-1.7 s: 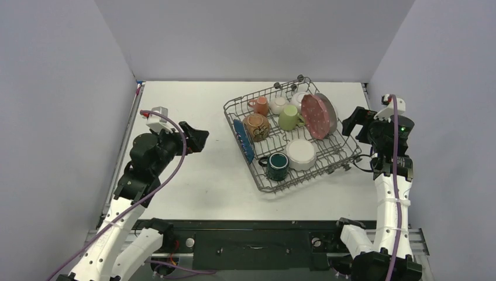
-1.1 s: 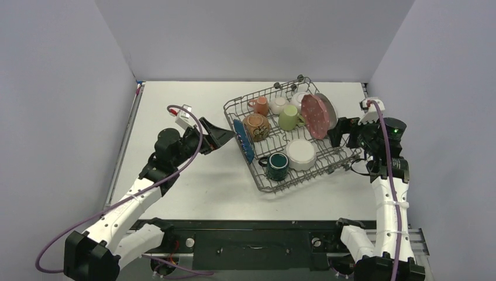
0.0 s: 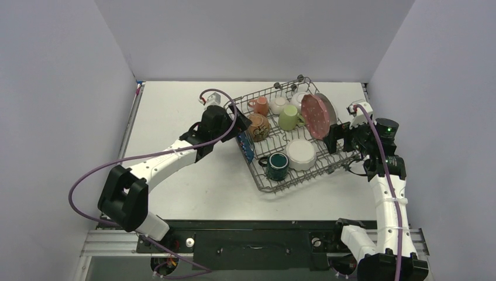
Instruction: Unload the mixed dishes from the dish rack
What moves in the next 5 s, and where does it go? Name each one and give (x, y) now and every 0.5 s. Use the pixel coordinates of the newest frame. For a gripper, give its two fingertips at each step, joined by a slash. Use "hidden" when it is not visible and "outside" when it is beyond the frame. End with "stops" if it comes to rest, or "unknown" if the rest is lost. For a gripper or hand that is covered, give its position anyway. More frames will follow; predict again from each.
blue leaf-shaped dish: (243, 140) (242, 140) (238, 139) (220, 143) (201, 148) (192, 150) (192, 151) stops
robot's left gripper: (236, 130)/(251, 122) (244, 128)/(245, 127) (240, 124)/(241, 123) (228, 114)/(229, 113) (201, 124)/(203, 124) (201, 140)/(203, 140) (202, 142)/(203, 143) (202, 142)/(204, 142) (202, 143)/(206, 144) (203, 143)/(210, 144) (204, 144)/(213, 145)

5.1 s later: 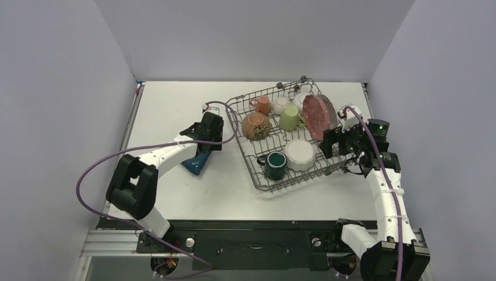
pink dotted plate: (316, 118) (316, 118) (316, 118) (316, 118) (316, 117) (316, 112) (312, 108) (287, 118) (280, 116) stops
robot's left gripper: (203, 144)/(216, 144) (194, 137)/(215, 134) (192, 138)/(211, 135) (193, 138)/(212, 135) (195, 140)/(214, 137) (203, 137)/(218, 135) (225, 134)/(232, 131) (255, 135)/(259, 131) (262, 132)/(265, 127) stops
robot's right gripper: (319, 145)/(341, 135) (312, 134)/(333, 121) (317, 117)/(336, 109) (319, 116)/(329, 113) (323, 116)/(327, 114) (333, 104)/(339, 103) (323, 109)/(328, 107) (298, 123)/(301, 123) (293, 118)/(295, 119) stops

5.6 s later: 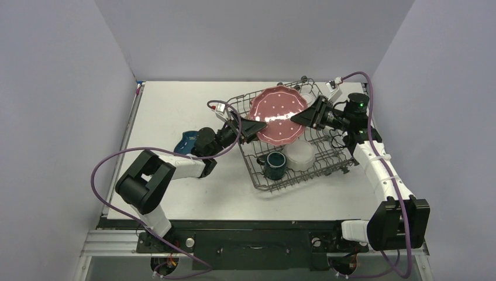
pink dotted plate: (279, 116) (290, 115) (305, 121) (316, 125) (286, 117) (272, 115) (262, 113) (236, 107) (218, 102) (204, 99) (200, 104)
robot's left gripper: (264, 128)/(266, 123) (258, 131)/(263, 124) (227, 132)/(240, 127) (213, 143)/(229, 138) (239, 137)/(245, 133) (258, 132)/(261, 128) (258, 127)/(259, 125) (231, 122)/(231, 120) (204, 116)/(204, 113) (192, 108)/(192, 104) (196, 114)/(197, 110)
robot's right gripper: (292, 118)/(294, 118) (301, 118)/(303, 119) (326, 111)/(331, 111) (325, 123)/(330, 122) (296, 117)/(299, 117) (285, 116)/(287, 116) (281, 116)/(283, 116) (285, 121)/(295, 119) (307, 127)/(321, 121) (308, 131)/(321, 123) (309, 131)/(323, 123)

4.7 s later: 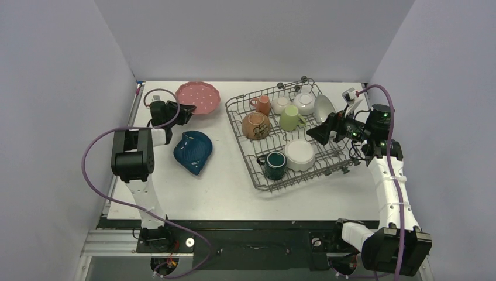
pink dotted plate: (198, 98) (201, 105) stops
white fluted plate: (326, 116) (326, 116) (326, 116) (327, 115) (329, 113) (331, 110) (334, 104) (313, 112) (289, 122) (282, 129) (268, 131)
robot's left gripper: (194, 109)/(194, 106) (197, 116)/(198, 112) (192, 120)/(197, 105) (176, 117)/(182, 101) (166, 111)/(176, 96) (178, 132)/(186, 118) (206, 129)/(214, 121) (244, 133)/(251, 128) (260, 134)/(266, 127) (268, 130)/(269, 128) (260, 134)/(261, 133)
robot's right gripper: (308, 131)/(322, 123) (309, 131)/(323, 123) (314, 129)/(332, 123) (322, 108)/(344, 100) (330, 114)/(343, 109) (334, 112)/(336, 111) (345, 100)/(347, 100) (329, 110)/(331, 109) (306, 122)/(307, 122) (299, 120)/(300, 121) (290, 123)/(299, 122)

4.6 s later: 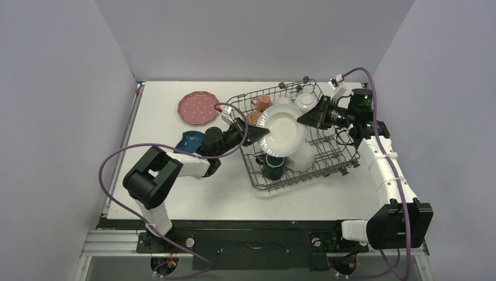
white fluted plate: (282, 130) (265, 131) (238, 143) (221, 167) (222, 181) (229, 183) stops
light green mug: hidden (291, 118) (291, 118) (291, 118) (291, 118) (291, 118) (292, 118) (293, 117) (299, 108) (293, 103) (281, 115)
robot's left gripper: (268, 130)/(269, 129) (254, 132)/(254, 132) (222, 139)/(223, 139) (206, 163)/(207, 162) (206, 174)/(207, 174) (216, 177)/(218, 176) (212, 178)/(217, 178) (203, 177)/(219, 174) (199, 157)/(218, 155) (221, 132)/(229, 133) (254, 126)/(256, 125)
robot's right gripper: (298, 119)/(299, 120) (289, 127)/(300, 124) (301, 135)/(315, 124) (308, 139)/(324, 128) (307, 143)/(318, 123) (302, 124)/(311, 107) (300, 128)/(305, 118) (299, 122)/(300, 120) (308, 112)/(310, 110) (301, 112)/(302, 110) (287, 126)/(289, 125)

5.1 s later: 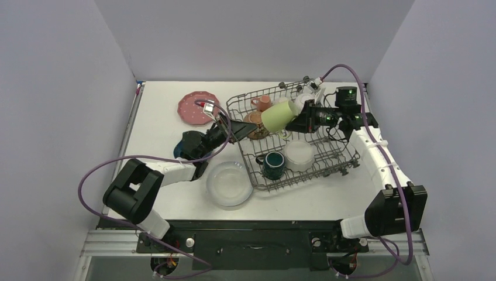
light green mug: (279, 116) (275, 119) (271, 121) (254, 120) (216, 119) (179, 122) (158, 131) (153, 137) stops
robot's left gripper: (256, 126)/(257, 124) (264, 125)/(261, 120) (265, 123)/(265, 121) (251, 119)/(250, 118) (211, 114)/(212, 114) (181, 121)/(183, 120) (163, 123)/(164, 122) (157, 130)/(158, 129) (157, 131)/(163, 127) (156, 132)/(167, 124) (148, 128)/(167, 115)
robot's right gripper: (286, 127)/(287, 127) (278, 131)/(279, 130) (277, 130)/(278, 130) (276, 140)/(283, 133) (289, 149)/(297, 136) (292, 151)/(300, 139) (289, 153)/(298, 140) (267, 120)/(281, 111) (260, 98)/(276, 91) (256, 104)/(273, 98) (258, 105)/(271, 100)

